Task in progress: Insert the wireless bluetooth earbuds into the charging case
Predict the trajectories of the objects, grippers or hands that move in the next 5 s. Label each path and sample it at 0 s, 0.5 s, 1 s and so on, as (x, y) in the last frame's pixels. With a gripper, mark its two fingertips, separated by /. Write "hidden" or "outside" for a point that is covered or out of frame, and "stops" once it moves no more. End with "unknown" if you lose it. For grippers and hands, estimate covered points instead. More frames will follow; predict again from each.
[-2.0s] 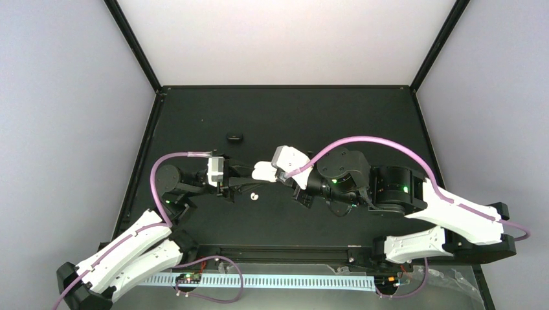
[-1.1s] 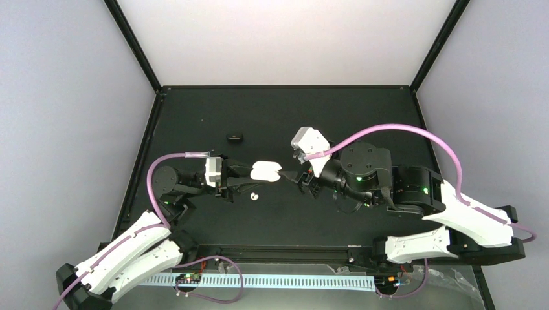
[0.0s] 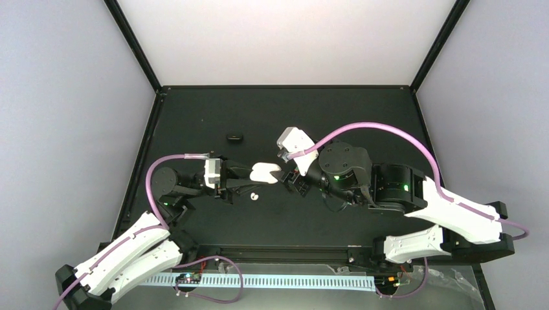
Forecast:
white charging case: (265, 173) (256, 177) (247, 181) (245, 186) stops
white earbud: (272, 178) (264, 182) (256, 186) (254, 190) stops
left gripper: (261, 170)/(261, 183) (252, 175)/(253, 188) (244, 180)/(245, 193) (242, 184)/(243, 198) stops
right gripper: (270, 171)/(269, 174) (272, 176)/(272, 180) (274, 181)/(274, 186) (258, 184)/(262, 192) (251, 187)/(258, 196) stops

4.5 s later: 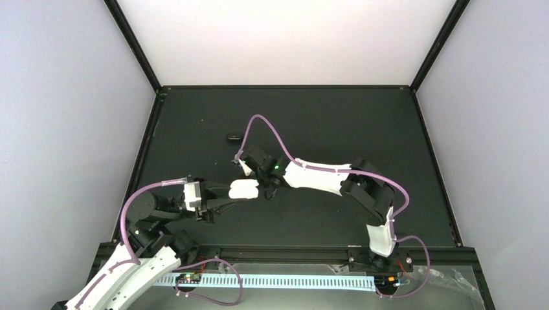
right gripper: (249, 185)/(255, 192) (250, 188)/(256, 195) (250, 188)/(256, 195) (250, 188)/(255, 195) (250, 188)/(255, 194) (248, 189)/(254, 195) (249, 190)/(255, 196) (255, 192)/(261, 199) (263, 196)/(269, 205) (265, 196)/(272, 206) (256, 196)/(262, 203)

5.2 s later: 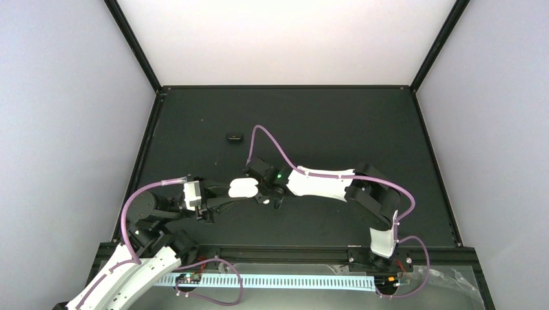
white earbud: (265, 200) (266, 200) (267, 200) (268, 200) (270, 203) (274, 209) (275, 211) (277, 208) (282, 204) stops
right gripper: (255, 197)/(262, 204) (255, 198)/(262, 204) (255, 198)/(262, 205) (255, 199)/(262, 206) (260, 202)/(266, 207) (268, 207)/(273, 210) (272, 208)/(276, 210) (274, 205)/(278, 207) (281, 202)/(284, 205) (286, 199)/(288, 204) (286, 197)/(289, 201)

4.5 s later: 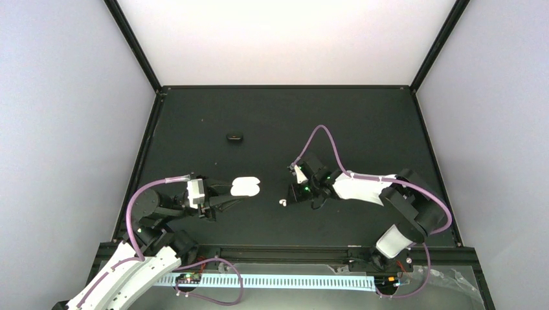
white charging case: (245, 187) (246, 186) (246, 186) (246, 186) (246, 186) (246, 186) (248, 184) (254, 179) (257, 177) (256, 181) (255, 184)
white earbud: (283, 202) (283, 202) (283, 202) (283, 203) (282, 204) (282, 203) (292, 183) (304, 162) (297, 167) (276, 183) (257, 188)
white earbud: (253, 191) (253, 191) (254, 190) (254, 190) (254, 190) (254, 190) (256, 189) (262, 185) (265, 182) (264, 186) (263, 189)
left gripper: (242, 185)/(244, 198) (242, 185)/(244, 198) (243, 184)/(244, 198) (243, 184)/(244, 198) (243, 184)/(244, 198) (243, 184)/(244, 198) (244, 182)/(246, 196) (250, 177)/(251, 191) (253, 175)/(254, 188) (252, 178)/(253, 192) (251, 181)/(251, 196)
right gripper: (287, 200)/(288, 204) (286, 197)/(289, 201) (285, 194)/(290, 198) (282, 198)/(287, 201) (280, 201)/(285, 203) (280, 200)/(285, 203) (292, 180)/(295, 185) (306, 158)/(307, 163) (299, 164)/(300, 169) (278, 180)/(278, 185) (259, 185)/(258, 190)

